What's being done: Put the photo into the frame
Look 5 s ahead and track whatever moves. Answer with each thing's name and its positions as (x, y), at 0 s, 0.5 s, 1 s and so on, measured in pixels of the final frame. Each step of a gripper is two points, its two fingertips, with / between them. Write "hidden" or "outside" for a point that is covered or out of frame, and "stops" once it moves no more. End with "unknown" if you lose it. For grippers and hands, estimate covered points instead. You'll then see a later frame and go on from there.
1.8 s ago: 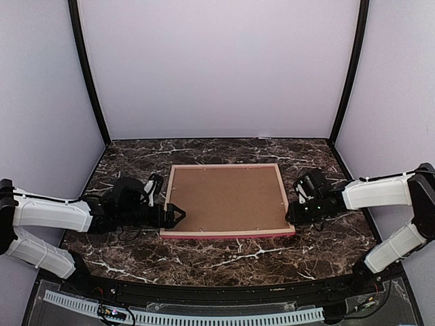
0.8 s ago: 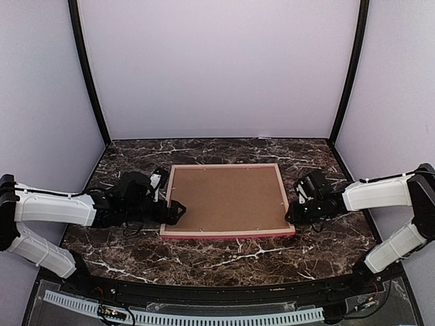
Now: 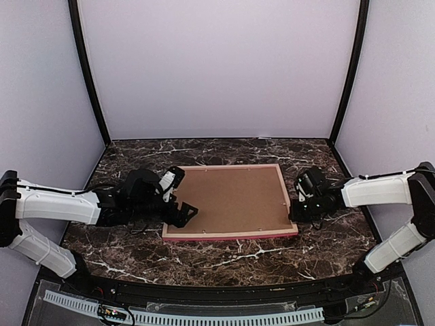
pink picture frame with photo: (228, 198) (224, 197) (221, 198) (220, 200) (220, 200) (219, 200) (216, 198) (207, 191) (197, 184) (196, 179) (195, 187)
robot's left gripper: (176, 198)/(197, 211) (208, 207)/(224, 233) (220, 213)/(228, 243) (217, 213)/(224, 240) (216, 218)/(221, 240) (217, 222)/(219, 234) (214, 216)/(216, 225) (208, 188)/(210, 197) (194, 170)/(197, 178) (189, 154)/(191, 162) (188, 157)/(190, 165)
robot's right gripper: (290, 216)/(292, 216) (289, 206)/(292, 206) (287, 206)/(290, 206) (287, 205)/(290, 205) (287, 205)/(290, 205) (287, 205)/(290, 205) (281, 195)/(292, 196) (283, 155)/(298, 155) (284, 142)/(298, 137) (279, 153)/(291, 139) (273, 161)/(277, 146)

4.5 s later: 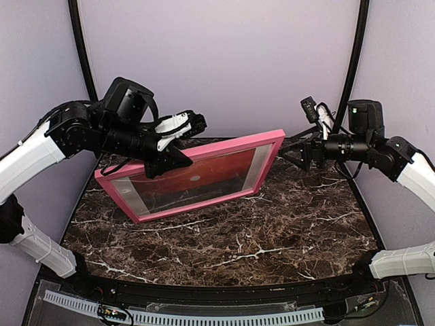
pink picture frame with photo: (196, 179) (195, 187) (193, 193) (192, 194) (195, 189) (199, 184) (204, 182) (207, 187) (210, 193) stops
robot's left gripper: (188, 154)/(190, 162) (189, 157)/(190, 164) (185, 163)/(185, 170) (184, 164)/(184, 171) (183, 124)/(193, 154) (166, 110)/(184, 137) (173, 140)/(192, 163) (175, 152)/(194, 172) (174, 160)/(194, 179) (171, 168)/(194, 183) (147, 167)/(170, 169)
robot's right gripper: (279, 153)/(291, 140) (273, 161)/(278, 146) (270, 164)/(271, 155) (270, 165)/(270, 157) (271, 164)/(271, 159) (267, 148)/(268, 146) (266, 145)/(266, 146) (271, 160)/(272, 163) (272, 176)/(274, 180) (278, 174)/(283, 180) (283, 177)/(293, 181)

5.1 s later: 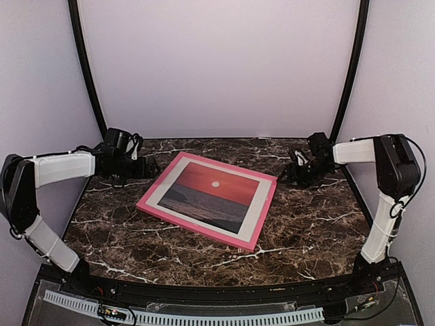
pink picture frame with photo: (210, 196) (210, 196) (210, 196) (212, 196) (217, 198) stops
robot's left gripper: (139, 173)/(161, 171) (139, 192)/(157, 186) (144, 194)/(161, 188) (148, 200)/(162, 194) (154, 218)/(170, 213) (144, 197)/(165, 194) (127, 176)/(151, 173) (113, 164)/(139, 161) (100, 161)/(125, 155) (106, 174)/(130, 169) (101, 170)/(126, 165)
robot's right gripper: (277, 181)/(288, 185) (269, 194)/(280, 198) (266, 189)/(277, 195) (263, 185)/(275, 191) (264, 177)/(276, 181) (282, 165)/(304, 165) (292, 159)/(315, 158) (301, 162)/(325, 162) (310, 149)/(336, 151) (317, 151)/(342, 156) (318, 159)/(343, 163)

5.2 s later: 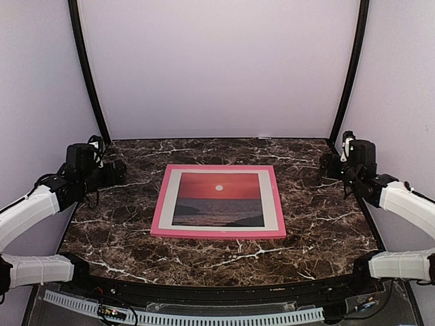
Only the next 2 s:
robot's left gripper: (101, 171)/(125, 167) (94, 166)/(118, 159) (82, 158)/(106, 152) (84, 161)/(109, 157) (84, 161)/(109, 157)
robot's right gripper: (320, 158)/(345, 163) (325, 158)/(350, 164) (333, 153)/(358, 160) stops

